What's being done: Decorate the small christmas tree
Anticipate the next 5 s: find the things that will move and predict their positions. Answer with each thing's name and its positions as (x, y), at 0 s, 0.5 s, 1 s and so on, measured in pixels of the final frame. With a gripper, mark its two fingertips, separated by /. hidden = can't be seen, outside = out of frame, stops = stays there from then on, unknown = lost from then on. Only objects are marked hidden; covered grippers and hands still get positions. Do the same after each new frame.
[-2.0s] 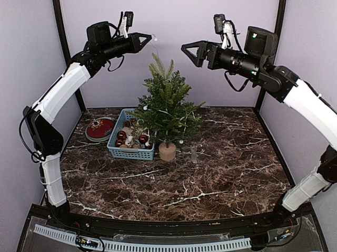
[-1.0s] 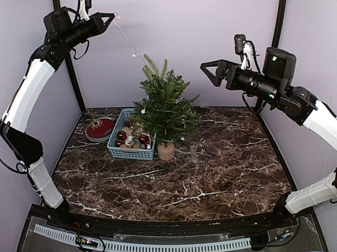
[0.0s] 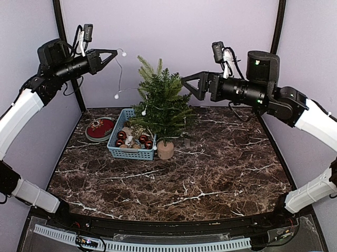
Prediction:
white ball string lights: (150, 107) (158, 113) (158, 114) (158, 113) (159, 111) (159, 109) (160, 109) (161, 110) (162, 110) stops
left gripper: (117, 51)/(117, 53) (149, 70)/(149, 72) (154, 71)/(154, 73) (153, 74)/(153, 76) (152, 77)/(152, 79) (148, 82)/(148, 85) (147, 98)/(147, 100) (148, 99)/(148, 102) (148, 101)/(148, 104) (148, 103)/(148, 105) (148, 104)/(148, 107)
right gripper: (181, 79)/(181, 81) (162, 80)/(162, 84) (159, 73)/(159, 75) (159, 65)/(159, 68) (160, 57)/(160, 60) (165, 48)/(165, 50) (178, 51)/(178, 53) (189, 68)/(189, 70) (191, 74)/(191, 76) (181, 76)/(181, 79) (187, 91)/(187, 93)

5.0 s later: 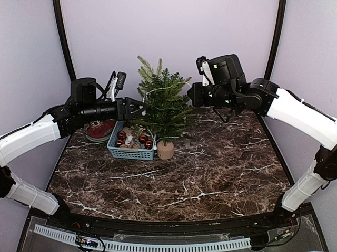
blue basket of ornaments: (133, 136) (133, 136) (133, 136) (133, 136) (133, 136) (133, 136) (132, 138) (126, 145) (120, 152) (114, 159) (111, 162)
gold Merry Christmas sign: (138, 130) (138, 130) (138, 130) (138, 130) (138, 130) (138, 130) (137, 132) (132, 140) (126, 147) (120, 154) (117, 156)
glittery star tree topper: (141, 129) (141, 129) (141, 129) (141, 129) (141, 129) (141, 129) (140, 131) (135, 138) (130, 145) (125, 151) (122, 154)
left gripper: (147, 104)/(147, 107) (146, 104)/(146, 107) (140, 102)/(140, 105) (134, 106)/(134, 108) (123, 117)/(123, 119) (125, 129)/(126, 134) (121, 137)/(120, 142) (111, 146)/(110, 150) (112, 147)/(111, 151) (118, 145)/(118, 149) (122, 143)/(122, 147)
right gripper: (187, 92)/(187, 94) (183, 93)/(183, 96) (180, 94)/(181, 98) (184, 95)/(184, 98) (198, 93)/(198, 96) (212, 102)/(211, 104) (216, 106)/(215, 108) (218, 109)/(218, 112) (220, 111)/(219, 114) (221, 112)/(220, 115) (221, 113)/(221, 116)

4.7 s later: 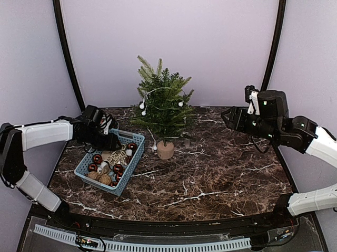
gold Merry Christmas sign: (117, 156) (117, 156) (117, 155) (114, 150) (111, 146) (108, 141) (102, 134) (108, 123) (120, 114) (130, 106) (145, 121)
left gripper: (121, 144)/(121, 149) (123, 142)/(123, 146) (124, 142)/(124, 144) (122, 137)/(122, 139) (120, 131)/(119, 134) (118, 126)/(118, 128) (106, 114)/(107, 116) (104, 100)/(105, 102) (112, 90)/(113, 92) (119, 82)/(121, 84) (123, 89)/(124, 92)
right gripper: (221, 113)/(221, 115) (222, 114)/(221, 116) (221, 114)/(221, 117) (223, 114)/(222, 116) (224, 114)/(224, 116) (225, 114)/(224, 116) (215, 117)/(214, 120) (190, 121)/(190, 123) (158, 119)/(158, 122) (130, 118)/(130, 121) (150, 130)/(150, 133)

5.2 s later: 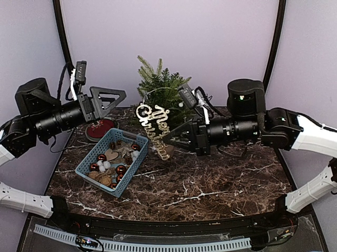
gold Merry Christmas sign: (155, 130) (157, 164) (157, 163) (158, 158) (160, 147) (161, 142) (158, 129) (159, 111) (162, 106) stops
left gripper: (125, 92)/(126, 96) (146, 146)/(145, 151) (147, 154)/(146, 157) (147, 155)/(146, 158) (148, 145)/(148, 148) (150, 142)/(150, 145) (148, 132)/(148, 135) (151, 119)/(151, 122) (154, 115)/(154, 117) (153, 111)/(153, 113) (154, 111)/(154, 113)
right gripper: (163, 138)/(163, 141) (166, 168)/(168, 171) (170, 163)/(171, 166) (172, 156)/(173, 159) (171, 148)/(171, 151) (170, 144)/(170, 147) (166, 130)/(166, 132) (168, 111)/(168, 113) (169, 105)/(169, 108) (169, 102)/(169, 104) (168, 103)/(168, 105)

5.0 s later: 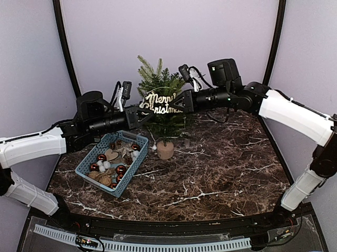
left gripper: (154, 111)/(154, 113) (154, 114)/(154, 116) (152, 115)/(153, 119) (150, 115)/(151, 122) (150, 114)/(150, 117) (134, 134)/(134, 137) (120, 152)/(120, 155) (125, 149)/(124, 154) (126, 150)/(125, 155) (127, 152)/(127, 155) (123, 149)/(122, 151)
right gripper: (168, 103)/(168, 106) (167, 104)/(167, 107) (168, 105)/(168, 108) (170, 104)/(170, 109) (173, 100)/(173, 104) (187, 106)/(187, 109) (201, 111)/(201, 114) (203, 108)/(203, 110) (204, 108)/(204, 110) (205, 107)/(205, 110) (206, 106)/(206, 108)

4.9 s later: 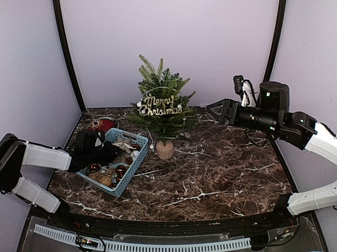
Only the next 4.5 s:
glittery star tree topper: (123, 146) (116, 134) (110, 113) (149, 106) (160, 96) (162, 95) (170, 91) (201, 81) (203, 89) (206, 90)
left gripper: (124, 150)/(123, 152) (115, 141)/(115, 144) (107, 125)/(107, 127) (140, 122)/(140, 125) (153, 114)/(153, 117) (154, 115)/(155, 119) (155, 117)/(155, 121) (152, 126)/(152, 129) (150, 131)/(150, 134) (150, 132)/(150, 135)
right gripper: (206, 106)/(206, 109) (210, 104)/(210, 106) (205, 106)/(204, 109) (180, 109)/(180, 112) (173, 111)/(173, 115) (174, 110)/(174, 113) (181, 106)/(180, 109) (209, 94)/(208, 97) (211, 100)/(211, 103) (214, 101)/(214, 104)

